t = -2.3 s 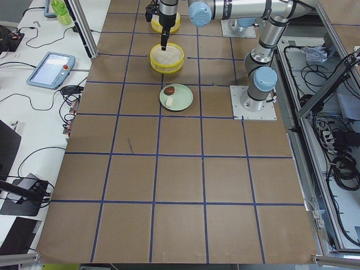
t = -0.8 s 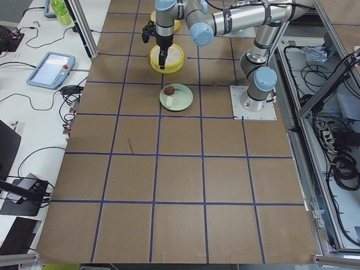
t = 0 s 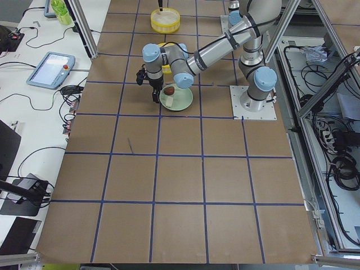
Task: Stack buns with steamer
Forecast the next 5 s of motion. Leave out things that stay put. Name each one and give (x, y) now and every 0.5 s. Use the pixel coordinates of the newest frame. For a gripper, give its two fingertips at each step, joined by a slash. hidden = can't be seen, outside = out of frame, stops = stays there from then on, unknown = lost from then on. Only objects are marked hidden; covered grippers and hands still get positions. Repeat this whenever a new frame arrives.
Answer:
white bun: (169, 102) (169, 102) (169, 102) (169, 102) (167, 91) (164, 75) (161, 61) (162, 52) hidden hidden hidden
yellow steamer tier: (165, 21) (165, 21) (165, 17) (164, 11) (166, 7) (168, 3) (169, 0) (169, 1) (166, 14) (164, 26) (164, 36)
left gripper: (157, 103)/(155, 100) (163, 107)/(160, 103) (167, 107)/(164, 103) (170, 106)/(167, 102) (168, 94)/(166, 90) (165, 77)/(163, 73) (162, 62)/(161, 58) (164, 55)/(163, 51) (163, 71)/(163, 67) (163, 88)/(163, 83) (165, 95)/(165, 89)
right gripper: (161, 11)/(161, 8) (163, 12)/(163, 9) (164, 9)/(164, 6) (164, 3)/(164, 2) outside outside outside outside outside (163, 22)/(163, 20) (163, 27)/(163, 25)

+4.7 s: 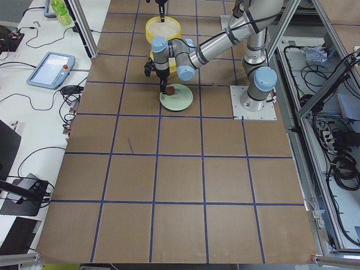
brown bun: (169, 91) (169, 91) (169, 91) (167, 90) (160, 69) (156, 52) (157, 48) (159, 44) (159, 46) (160, 49) (160, 50)
yellow steamer tier: (163, 30) (164, 40) (165, 49) stops
left gripper: (163, 94)/(163, 89) (166, 95)/(166, 89) (170, 96)/(169, 89) (166, 93)/(166, 88) (160, 72)/(160, 67) (157, 55)/(157, 50) (159, 50)/(158, 45) (160, 47)/(160, 41) (159, 51)/(158, 46) (157, 55)/(157, 50) (161, 55)/(161, 50)
right gripper: (163, 22)/(163, 20) (164, 31)/(164, 28) (165, 39)/(165, 37) (166, 40)/(166, 37) outside outside outside outside outside outside outside

